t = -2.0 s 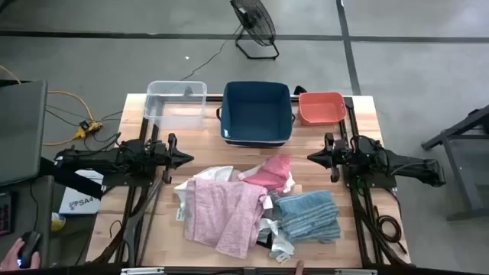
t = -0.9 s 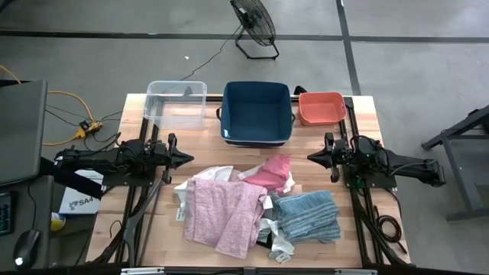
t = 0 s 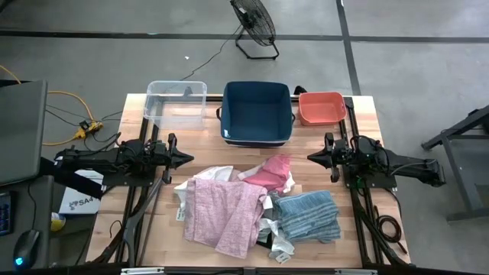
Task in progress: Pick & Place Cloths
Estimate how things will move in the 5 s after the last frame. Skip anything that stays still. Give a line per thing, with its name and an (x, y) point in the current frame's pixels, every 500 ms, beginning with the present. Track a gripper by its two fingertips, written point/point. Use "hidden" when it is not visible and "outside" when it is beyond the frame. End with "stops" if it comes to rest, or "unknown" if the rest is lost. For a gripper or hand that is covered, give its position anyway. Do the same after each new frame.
robot's right gripper: (308, 158)/(307, 157) (311, 151)/(311, 151) (308, 143)/(308, 143) (301, 145)/(301, 145) (305, 170)/(305, 170) (306, 195)/(306, 195) (309, 209)/(309, 209) (307, 211)/(307, 209) (306, 215)/(306, 202) (311, 220)/(309, 207) (308, 223)/(307, 210)

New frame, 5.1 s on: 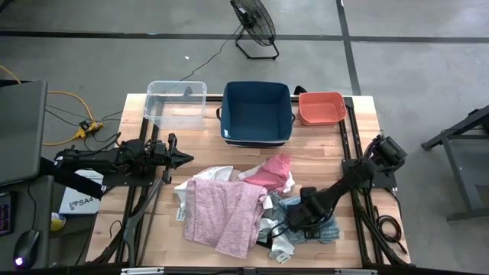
blue striped towel: (307, 219) (305, 219) (299, 214) (287, 176) (274, 136) (261, 96) (259, 100) (257, 107) (257, 114) (257, 119) (257, 119)
robot's right gripper: (307, 222)/(306, 209) (304, 217)/(304, 212) (301, 210)/(301, 209) (306, 187)/(306, 185) (282, 134)/(283, 132) (266, 94)/(266, 92) (257, 103)/(258, 102) (260, 108)/(260, 107) (259, 112)/(259, 111) (260, 117)/(260, 116) (260, 122)/(262, 113)

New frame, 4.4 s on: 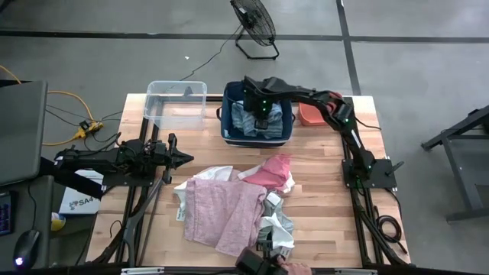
robot's left gripper: (194, 160)/(194, 160) (194, 160)/(194, 160) (194, 160)/(194, 160) (194, 160)/(194, 160) (194, 160)/(194, 160) (194, 155)/(194, 155) (199, 150)/(199, 158) (207, 153)/(207, 162) (209, 161)/(208, 170) (211, 173)/(206, 187) (218, 189)/(209, 203)
robot's right gripper: (260, 118)/(260, 116) (260, 122)/(261, 114) (261, 112)/(264, 102) (275, 124)/(277, 113) (285, 144)/(288, 133) (286, 158)/(289, 147) (286, 160)/(289, 149) stops

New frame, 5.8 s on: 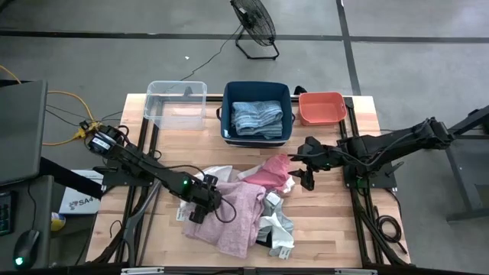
light pink towel: (225, 216) (232, 216) (242, 198) (250, 150) (255, 116) (260, 113) (261, 113) (260, 115) stops
robot's left gripper: (214, 198)/(211, 207) (219, 205)/(219, 207) (227, 187)/(227, 189) (236, 129)/(237, 131) (243, 94)/(243, 95) (250, 88)/(250, 89) (262, 100)/(262, 101) (254, 112)/(255, 113) (249, 108)/(251, 115) (248, 95)/(251, 105) (236, 96)/(236, 97)
robot's right gripper: (289, 173)/(291, 161) (289, 174)/(291, 163) (289, 174)/(291, 162) (288, 166)/(292, 154) (293, 153)/(297, 142) stops

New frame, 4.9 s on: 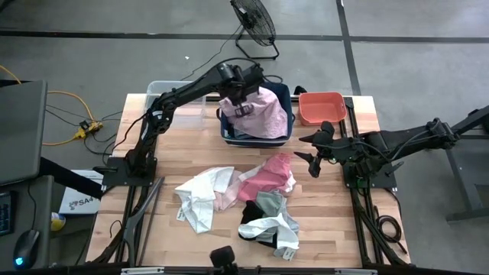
robot's left gripper: (237, 96)/(238, 97) (241, 91)/(241, 91) (253, 107)/(253, 107) (253, 112)/(253, 112) (247, 108)/(249, 113) (243, 91)/(246, 101) (227, 106)/(231, 116) (218, 145)/(220, 156) (199, 177)/(202, 187) (193, 182)/(197, 192) (195, 190)/(196, 191)

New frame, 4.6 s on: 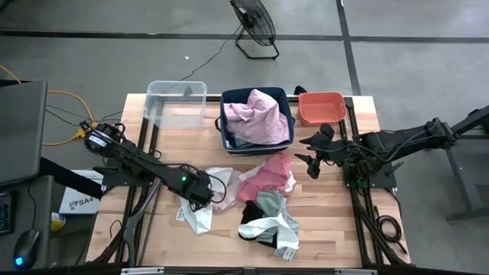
white underwear: (202, 197) (202, 197) (205, 184) (207, 165) (203, 121) (189, 95) (182, 86) (180, 94) (178, 104) (178, 109) (178, 112)
robot's left gripper: (193, 184)/(197, 193) (195, 190)/(195, 191) (196, 184)/(196, 184) (198, 157)/(198, 157) (188, 116)/(189, 116) (176, 92)/(176, 92) (170, 81)/(170, 81) (179, 89)/(179, 89) (178, 98)/(178, 98) (178, 102)/(178, 102) (182, 104)/(182, 104)

